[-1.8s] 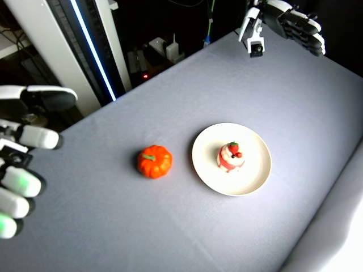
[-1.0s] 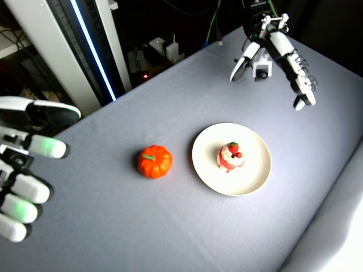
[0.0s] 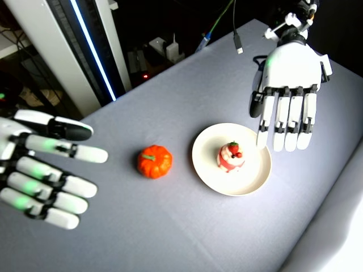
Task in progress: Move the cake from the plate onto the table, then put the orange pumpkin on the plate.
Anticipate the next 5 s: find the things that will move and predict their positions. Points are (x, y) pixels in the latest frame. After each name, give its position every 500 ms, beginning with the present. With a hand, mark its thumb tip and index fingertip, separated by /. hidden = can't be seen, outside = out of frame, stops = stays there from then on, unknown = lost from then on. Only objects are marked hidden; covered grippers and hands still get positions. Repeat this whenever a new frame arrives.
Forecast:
strawberry cake: (231, 158) (231, 158) (231, 158) (231, 163) (231, 167) (232, 161) (234, 152) (275, 115) (269, 106) (266, 111) (262, 115)
left robot hand: (92, 133)/(107, 156) (99, 133)/(123, 155) (104, 129)/(133, 148) (105, 123)/(133, 139) (104, 121)/(131, 136) (104, 121)/(131, 138) (103, 123)/(129, 141) (105, 121)/(132, 137) (104, 124)/(130, 142) (104, 125)/(130, 144) (103, 126)/(130, 146)
right robot hand: (254, 116)/(261, 148) (243, 128)/(254, 162) (236, 138)/(248, 174) (230, 146)/(240, 185) (226, 153)/(235, 190) (229, 151)/(236, 182) (232, 142)/(239, 169) (271, 102)/(285, 130) (265, 95)/(274, 120) (260, 96)/(284, 119) (254, 96)/(293, 119)

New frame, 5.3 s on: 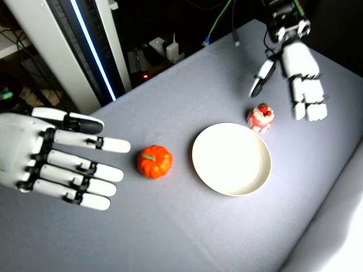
orange pumpkin: (155, 162) (155, 162) (155, 162) (158, 163) (163, 166) (164, 163) (163, 156) hidden (191, 127) (203, 125) hidden
left robot hand: (103, 127)/(129, 147) (117, 147)/(155, 176) (134, 151)/(174, 184) (145, 150)/(184, 183) (154, 150)/(189, 181) (154, 147)/(184, 175) (160, 132)/(190, 149) (178, 116)/(205, 121) (190, 111)/(217, 115) (202, 111)/(231, 113) (208, 120)/(235, 121)
right robot hand: (251, 96)/(299, 119) (264, 80)/(323, 88) (260, 82)/(320, 92) (260, 88)/(309, 102) (265, 91)/(306, 104) (264, 92)/(308, 104) (261, 92)/(309, 105) (257, 94)/(306, 107) (253, 98)/(309, 107) (252, 101)/(302, 112) (252, 101)/(296, 113)

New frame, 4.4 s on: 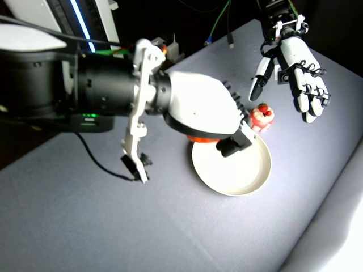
orange pumpkin: (203, 125) hidden hidden hidden hidden hidden hidden hidden hidden hidden (205, 144)
left robot hand: (201, 109)/(230, 112) (207, 118)/(235, 118) (210, 130)/(234, 135) (212, 135)/(235, 141) (214, 134)/(237, 139) (217, 132)/(240, 137) (214, 133)/(244, 139) (211, 130)/(255, 135) (206, 128)/(260, 129) (184, 114)/(245, 123) (138, 129)/(203, 146)
right robot hand: (251, 101)/(303, 112) (253, 102)/(295, 113) (248, 98)/(299, 109) (251, 95)/(301, 106) (266, 83)/(320, 93) (283, 66)/(344, 69) (281, 66)/(343, 67) (277, 69)/(336, 71) (274, 73)/(331, 75) (267, 73)/(322, 78) (270, 58)/(327, 53)

